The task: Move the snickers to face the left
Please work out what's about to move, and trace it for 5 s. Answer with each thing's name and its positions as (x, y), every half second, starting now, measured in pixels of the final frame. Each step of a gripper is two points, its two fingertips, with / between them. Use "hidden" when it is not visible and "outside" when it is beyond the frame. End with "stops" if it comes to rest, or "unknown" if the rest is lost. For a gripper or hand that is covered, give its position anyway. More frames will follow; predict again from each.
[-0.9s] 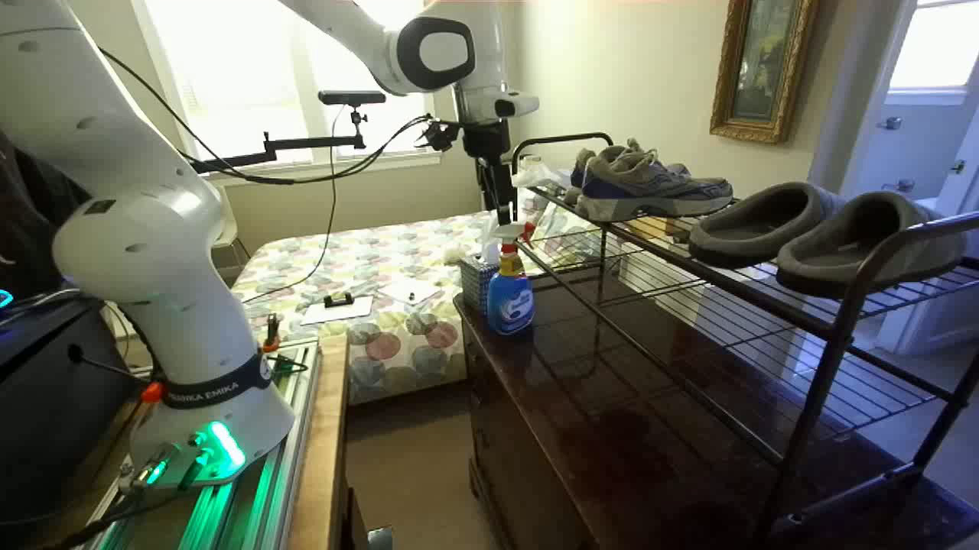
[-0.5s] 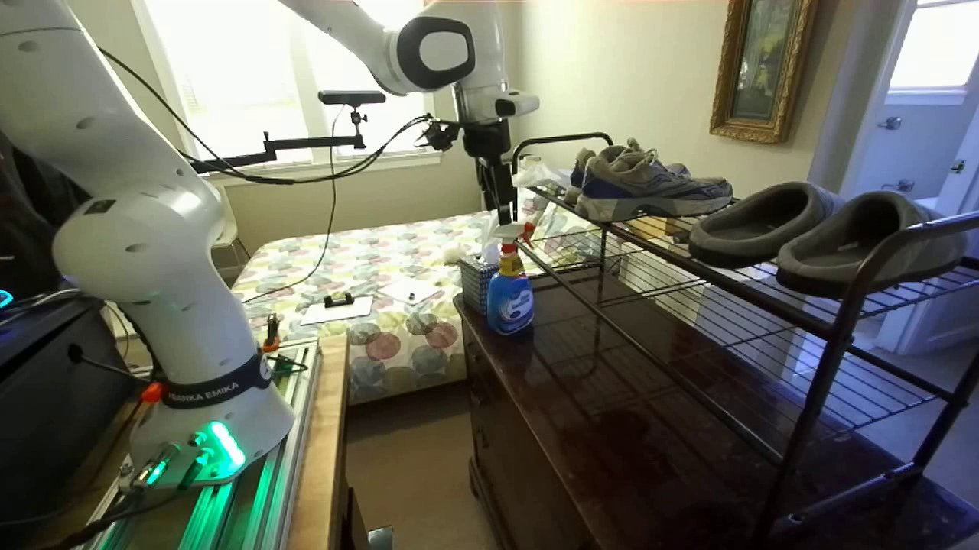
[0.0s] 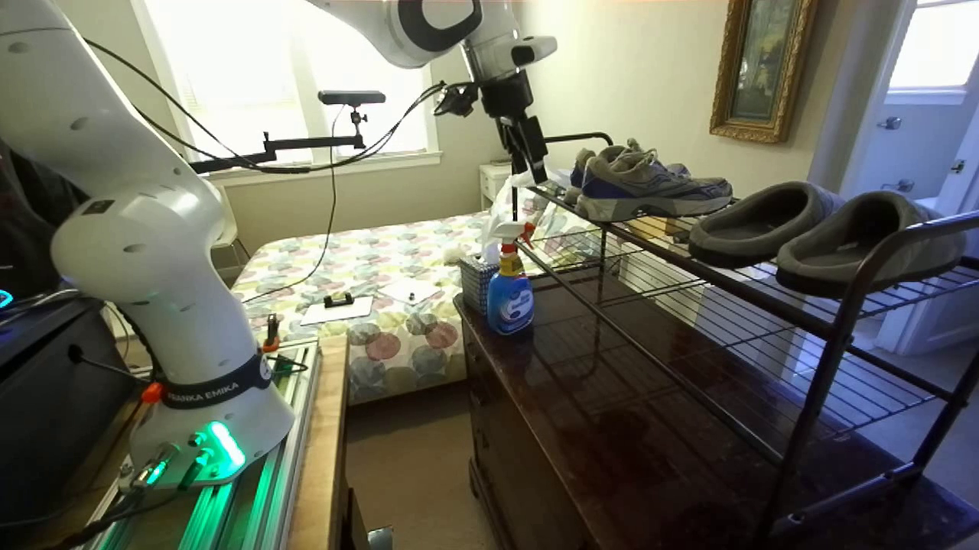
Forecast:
grey and blue sneaker: (650, 188) (650, 188) (650, 188) (650, 188) (650, 188) (649, 182) (648, 176) (653, 152) (669, 108) (669, 108) (679, 105)
grey and blue sneaker: (624, 177) (624, 177) (624, 177) (624, 177) (624, 177) (624, 173) (624, 169) (624, 150) (623, 114) stops
gripper: (543, 181)/(525, 173) (593, 135)/(571, 132) (622, 140)/(606, 139) (618, 157)/(605, 157) (621, 170)/(604, 168) (621, 176)/(608, 174) (617, 174)/(612, 174) (621, 150)/(615, 150) (639, 97)/(629, 102) (640, 101)/(630, 105) (654, 107)/(642, 112)

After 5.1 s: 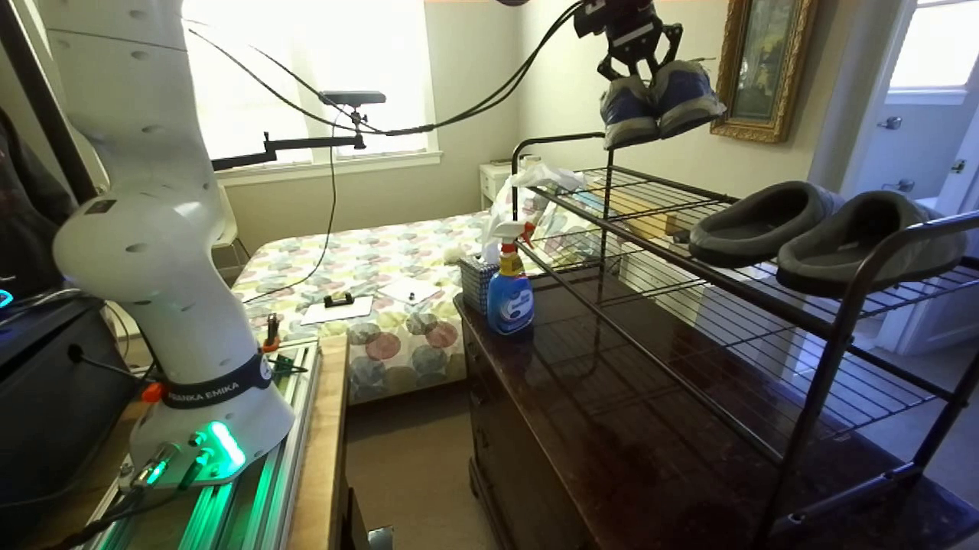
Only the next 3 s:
grey and blue sneaker: (685, 99) (692, 98) (683, 119) (673, 147) (679, 161) (681, 176) (681, 177)
grey and blue sneaker: (629, 112) (637, 108) (628, 128) (618, 153) (625, 168) (630, 181) (630, 182)
gripper: (662, 99)/(650, 104) (675, 95)/(663, 99) (659, 115)/(648, 119) (652, 142)/(643, 145) (663, 159)/(654, 162) (684, 157)/(659, 165) (714, 108)/(664, 128)

